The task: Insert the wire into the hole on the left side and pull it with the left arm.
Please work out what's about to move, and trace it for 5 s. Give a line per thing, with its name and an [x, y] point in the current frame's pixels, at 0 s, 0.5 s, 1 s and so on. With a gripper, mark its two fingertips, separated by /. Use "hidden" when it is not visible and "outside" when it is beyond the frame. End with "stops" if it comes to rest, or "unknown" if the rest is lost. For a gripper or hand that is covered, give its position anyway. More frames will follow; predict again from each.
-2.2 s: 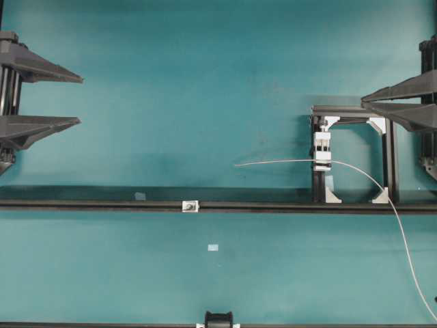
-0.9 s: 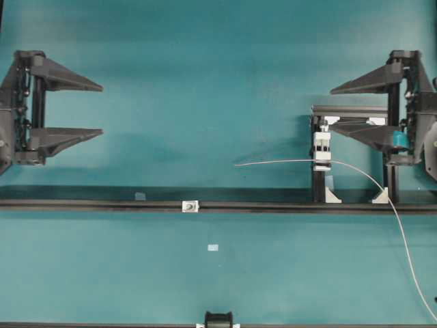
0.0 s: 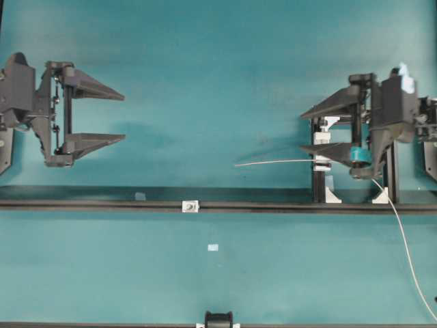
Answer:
thin white wire: [376, 183] [376, 183] [376, 183] [376, 183] [376, 183] [376, 183] [376, 183] [375, 182] [371, 183] [368, 185] [367, 191]
robot's left gripper: [125, 98]/[125, 142] [133, 101]/[134, 144] [134, 101]/[135, 144] [134, 101]/[135, 144] [134, 102]/[135, 144] [134, 101]/[135, 144] [134, 102]/[135, 144] [134, 101]/[135, 144] [134, 102]/[135, 145] [132, 102]/[132, 146] [134, 112]/[132, 157]
robot's right gripper: [309, 151]/[310, 115] [291, 165]/[293, 131] [280, 173]/[281, 140] [276, 171]/[279, 139] [269, 173]/[272, 141] [268, 169]/[271, 144] [269, 157]/[270, 156] [271, 154]/[271, 152] [281, 147]/[281, 146] [294, 140]/[294, 138] [301, 146]/[301, 144]

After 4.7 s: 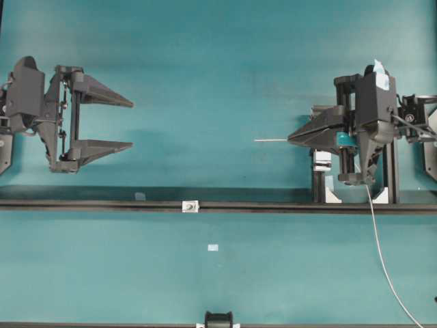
thin white wire: [367, 186] [368, 194] [363, 202] [355, 210] [355, 218] [353, 218] [352, 219] [352, 220] [350, 221] [347, 222] [345, 223]
robot's left gripper: [134, 105]/[133, 150] [132, 115]/[129, 159] [131, 128]/[127, 171] [149, 153]/[142, 195] [154, 167]/[144, 209] [162, 172]/[153, 213] [167, 174]/[157, 214] [170, 175]/[160, 216] [174, 177]/[164, 218] [174, 181]/[164, 221] [175, 181]/[165, 222]
robot's right gripper: [298, 141]/[298, 139] [303, 156]/[303, 154] [287, 175]/[287, 174] [277, 196]/[277, 194] [268, 207]/[268, 205] [264, 207]/[264, 206] [262, 208]/[262, 206] [260, 210]/[260, 208] [258, 210]/[258, 209] [255, 210]/[255, 209] [254, 211]/[254, 209]

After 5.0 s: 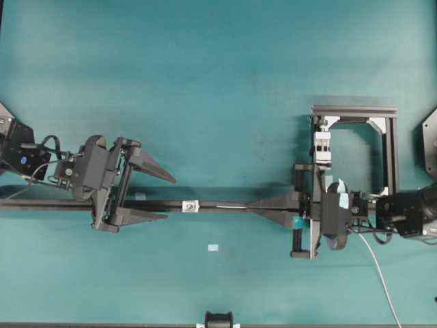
thin white wire: [345, 223] [341, 225] [337, 225] [328, 228] [321, 230] [318, 231] [311, 231] [303, 231] [297, 232] stops
robot's left gripper: [175, 181]/[165, 222] [175, 181]/[165, 222] [175, 181]/[165, 222] [175, 182]/[165, 222] [175, 182]/[165, 222] [175, 181]/[165, 222] [175, 182]/[165, 222] [175, 182]/[165, 222] [175, 182]/[165, 222] [176, 184]/[167, 222] [181, 196]/[175, 221]
robot's right gripper: [253, 211]/[254, 209] [249, 213]/[249, 211] [247, 212]/[247, 210] [239, 210]/[239, 209] [235, 210]/[235, 209] [232, 209]/[232, 208] [226, 208]/[227, 206] [218, 207]/[218, 205] [209, 207]/[209, 205] stops

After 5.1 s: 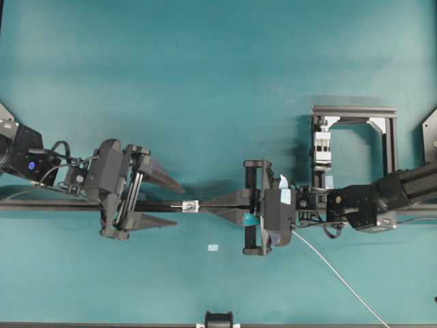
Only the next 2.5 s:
thin white wire: [295, 233] [295, 233] [295, 233] [282, 239] [276, 245] [271, 237]
robot's left gripper: [180, 200]/[176, 218] [178, 210]/[178, 210] [177, 211]/[177, 211] [167, 210]/[167, 210] [132, 206]/[132, 206] [104, 196]/[104, 196]
robot's right gripper: [207, 208]/[207, 206] [207, 208]/[207, 206] [207, 210]/[208, 205] [210, 226]/[212, 189] stops

